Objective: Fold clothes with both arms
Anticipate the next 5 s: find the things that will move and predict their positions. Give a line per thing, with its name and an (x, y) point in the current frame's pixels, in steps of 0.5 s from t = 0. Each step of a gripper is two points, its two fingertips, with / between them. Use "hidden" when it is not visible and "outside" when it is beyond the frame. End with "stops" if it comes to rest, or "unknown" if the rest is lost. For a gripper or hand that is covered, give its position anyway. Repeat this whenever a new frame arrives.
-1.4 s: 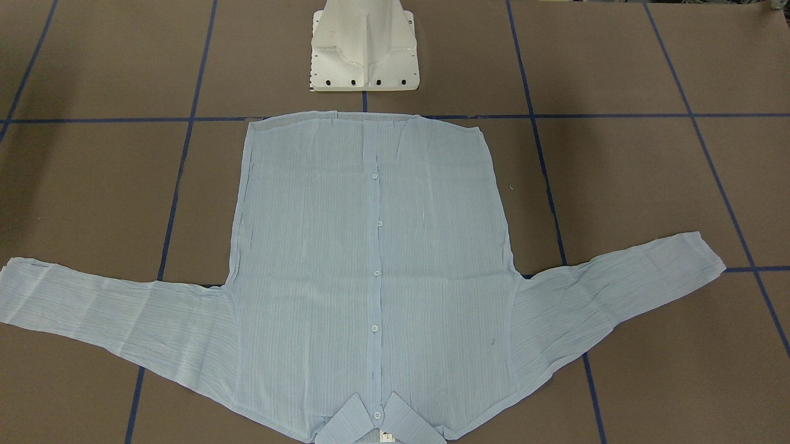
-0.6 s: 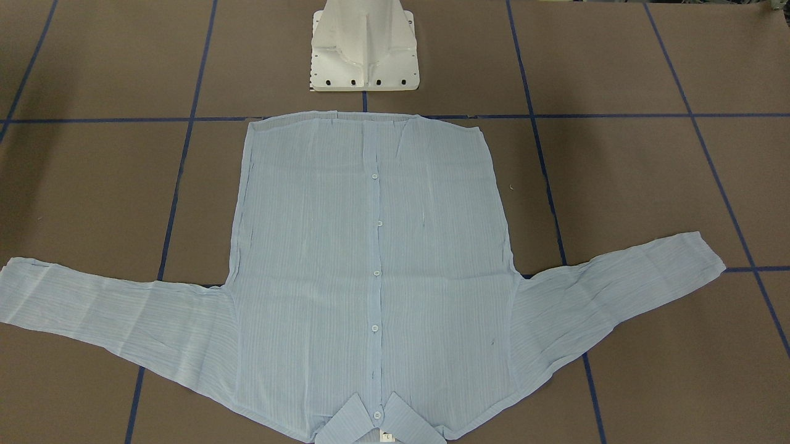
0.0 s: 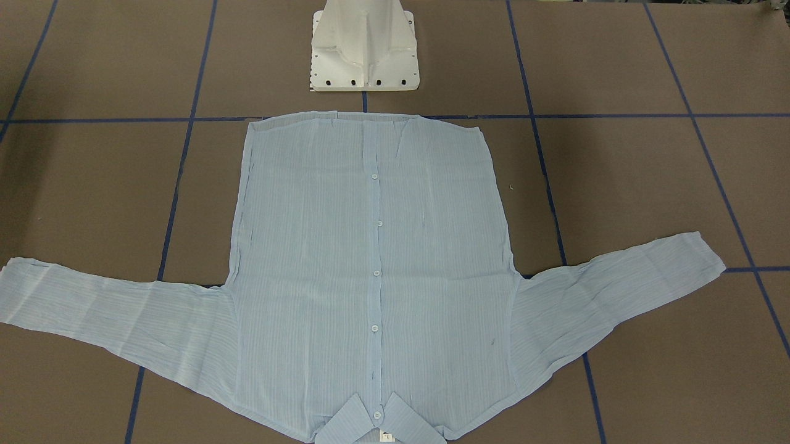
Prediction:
robot's right gripper: outside outside (28, 282)/outside (31, 271)/outside (20, 271)/outside (19, 274)/outside (18, 275)/outside (16, 276)/outside (7, 281)/(7, 281) (0, 274)/outside (87, 256)/(87, 256)

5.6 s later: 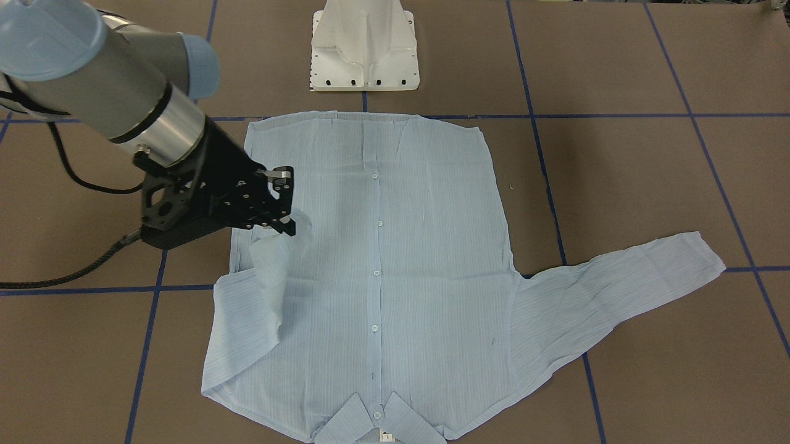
robot's left gripper: outside outside outside outside outside outside/(771, 226) (758, 235)/(722, 241) (752, 246)/(721, 254) (731, 253)/(702, 259) (722, 256)/(697, 261) (719, 257)/(698, 261)
robot's right gripper: (290, 232)/(289, 232) (365, 251)/(365, 251) (414, 276)/(413, 276) (464, 278)/(458, 280) (494, 263)/(458, 278) (481, 251)/(431, 265) (401, 251)/(347, 261) (340, 235)/(284, 246) (333, 233)/(278, 244) stops

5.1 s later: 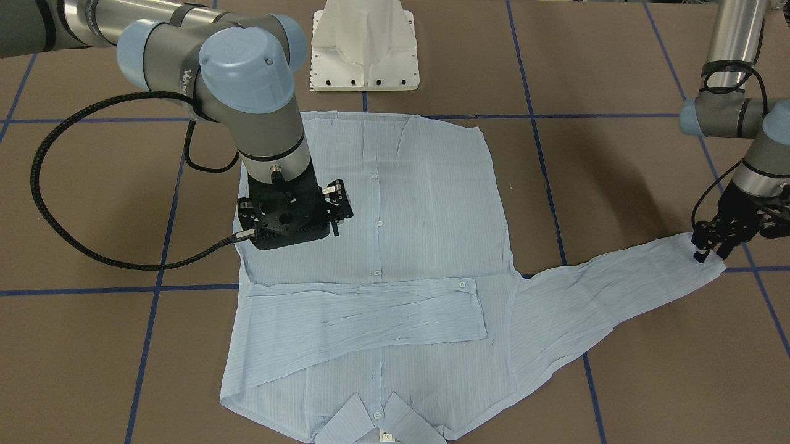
light blue button-up shirt: (402, 279) (402, 279) (402, 279) (402, 279) (402, 279) (396, 278) (390, 278) (384, 277) (382, 277) stops
robot's left gripper: (720, 257)/(698, 260) (721, 256)/(700, 259) (720, 257)/(702, 259) (713, 259)/(709, 260) (709, 259)/(709, 259) (698, 268)/(698, 268) (611, 284)/(611, 284) (518, 277)/(518, 277) (454, 251)/(454, 251) (391, 255)/(391, 255) (327, 295)/(327, 295)
robot's right gripper: (333, 232)/(278, 243) (333, 232)/(278, 244) (331, 233)/(276, 244) (331, 233)/(276, 244) (315, 227)/(260, 238) (247, 226)/(192, 237) (191, 223)/(134, 235) (158, 224)/(102, 236) stops

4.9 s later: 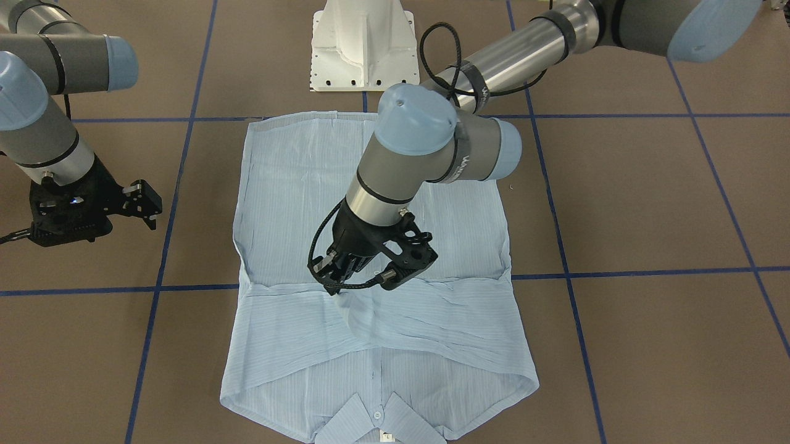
robot's left gripper: (331, 291)/(331, 291) (300, 297)/(299, 297) (300, 278)/(264, 289) (356, 267)/(312, 276) (468, 224)/(424, 225) (539, 186)/(496, 183) (545, 186)/(502, 184) stops
robot's right gripper: (153, 226)/(96, 237) (154, 226)/(98, 237) (158, 225)/(102, 237) (203, 215)/(153, 223) (253, 178)/(209, 183) (271, 148)/(231, 150) (256, 128)/(217, 130) (262, 121)/(224, 124) (269, 123)/(237, 125) stops

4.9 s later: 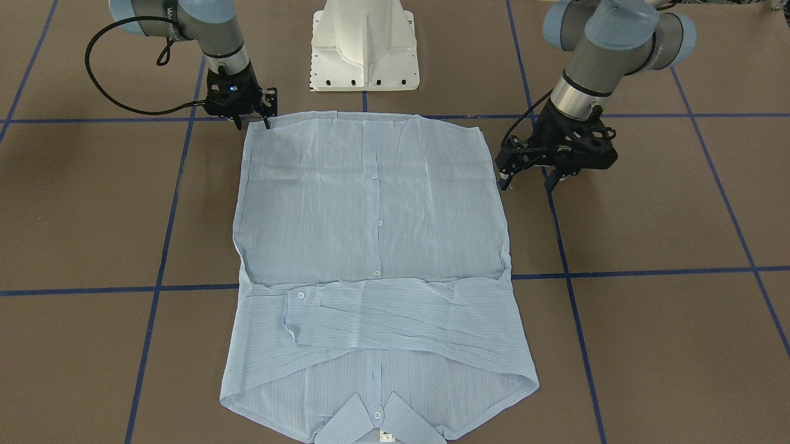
robot's left gripper: (544, 191)/(502, 189) (544, 191)/(502, 189) (545, 193)/(503, 192) (547, 194)/(505, 193) (538, 157)/(502, 160) (491, 134)/(459, 140) (481, 135)/(453, 141) (484, 136)/(458, 143) (484, 138)/(461, 144) stops
robot's right gripper: (268, 127)/(242, 128) (264, 132)/(239, 133) (257, 135)/(246, 135) (254, 135)/(254, 135) (262, 130)/(262, 130) (268, 129)/(268, 129) stops

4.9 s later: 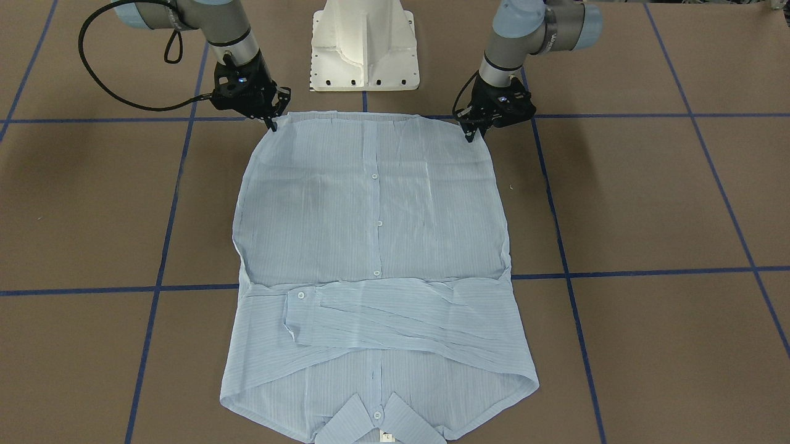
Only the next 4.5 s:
light blue button-up shirt: (377, 275) (377, 275) (377, 274) (377, 273) (377, 272) (377, 273) (377, 274) (377, 277) (377, 285) (377, 300)
robot's left gripper: (479, 138)/(465, 142) (473, 139)/(470, 140) (471, 128)/(470, 128) (477, 118)/(477, 118) (491, 127)/(491, 128) (496, 132)/(495, 133) (491, 128)/(491, 128) (493, 126)/(492, 126) (495, 132)/(494, 132) (501, 178)/(501, 178)
robot's right gripper: (274, 130)/(274, 130) (274, 131)/(273, 131) (273, 131)/(273, 131) (269, 131)/(269, 131) (258, 137)/(258, 137) (249, 143)/(248, 143) (237, 147)/(237, 148) (233, 150)/(233, 150) (227, 159)/(227, 159) (235, 193)/(234, 193)

